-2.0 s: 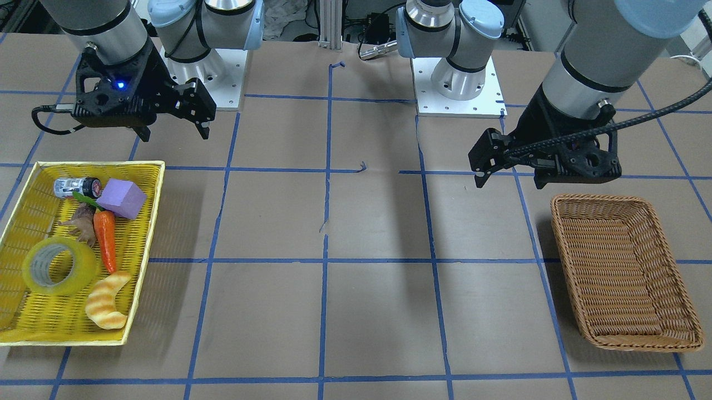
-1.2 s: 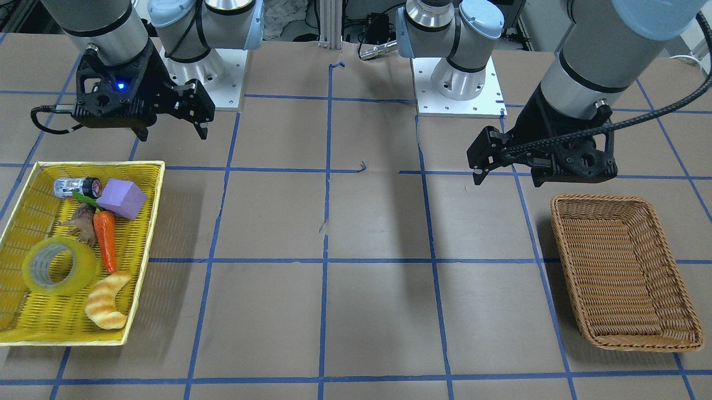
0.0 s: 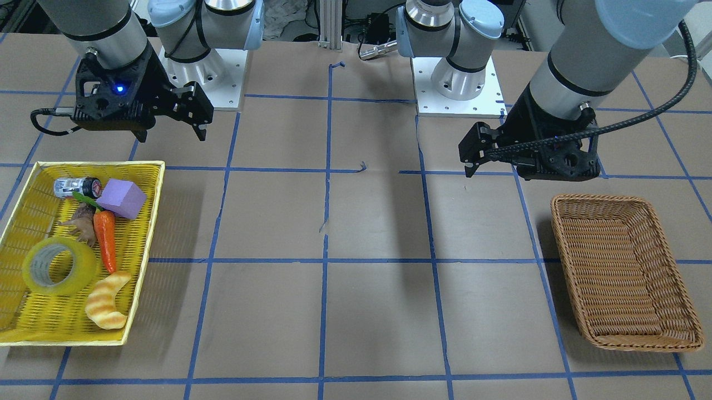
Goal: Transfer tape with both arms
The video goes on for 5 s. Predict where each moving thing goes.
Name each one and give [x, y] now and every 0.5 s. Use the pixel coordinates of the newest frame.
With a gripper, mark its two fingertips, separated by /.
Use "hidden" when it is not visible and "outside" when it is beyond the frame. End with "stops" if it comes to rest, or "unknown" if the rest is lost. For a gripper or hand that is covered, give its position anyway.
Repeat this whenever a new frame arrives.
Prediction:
yellow tape roll: [59, 266] [59, 266] [59, 266] [59, 266] [57, 267] [51, 274] [118, 264] [208, 248] [298, 232] [335, 227] [363, 224]
robot's right gripper: [202, 136]/[147, 137] [194, 145]/[140, 146] [124, 205]/[71, 206] [78, 249]/[26, 257] [91, 261]/[47, 268] [80, 267]/[68, 268] [72, 264]/[60, 265] [201, 258]/[190, 257] [326, 235]/[317, 233] [383, 217]/[374, 215] [391, 215]/[372, 211]

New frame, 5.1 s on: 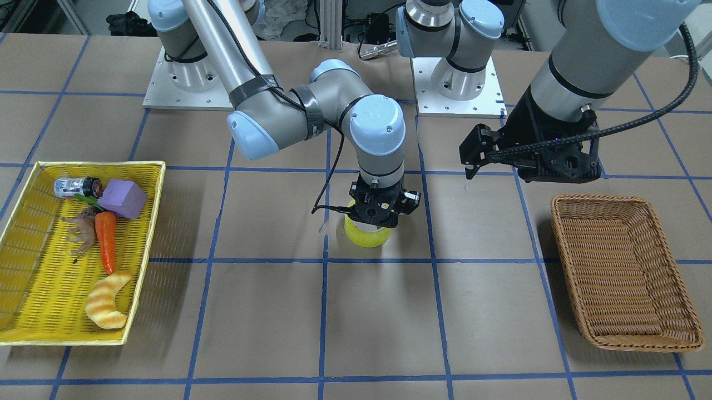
yellow tape roll: [368, 223] [369, 222] [369, 221] [369, 220] [369, 221] [369, 222] [369, 223] [375, 226] [381, 230] [412, 232] [512, 232]
robot's left gripper: [522, 178]/[470, 175] [519, 178]/[467, 176] [480, 174]/[429, 171] [445, 196]/[400, 196] [416, 206]/[376, 205] [405, 212]/[366, 210] [404, 222]/[366, 220] [402, 230]/[371, 229] [392, 229]/[382, 229] [434, 236]/[425, 236] [534, 237]/[523, 236]
robot's right gripper: [385, 216]/[360, 212] [286, 228]/[239, 220] [188, 201]/[134, 194] [179, 178]/[123, 171] [180, 165]/[123, 160] stops

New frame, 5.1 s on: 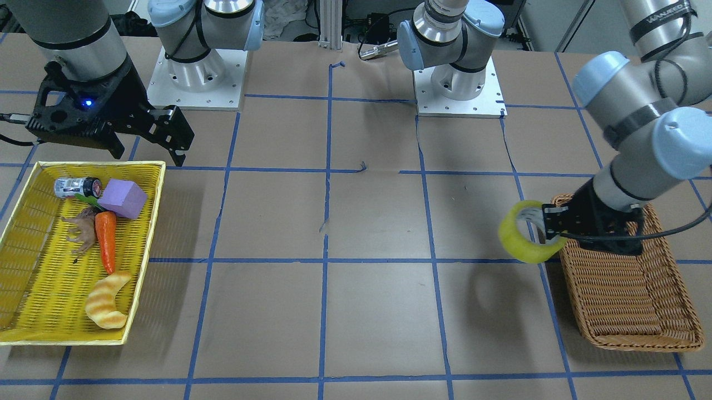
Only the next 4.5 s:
yellow tape roll: [531, 232] [561, 238] [591, 244] [609, 252] [609, 260] stops
robot's left gripper: [553, 236]/[543, 235] [619, 244]/[609, 242] [629, 256]/[620, 254] [633, 256]/[624, 254] [662, 266]/[624, 260] [666, 274]/[618, 268] [607, 260]/[561, 259] [555, 214]/[506, 214] [523, 169]/[469, 167] [501, 159]/[447, 156]

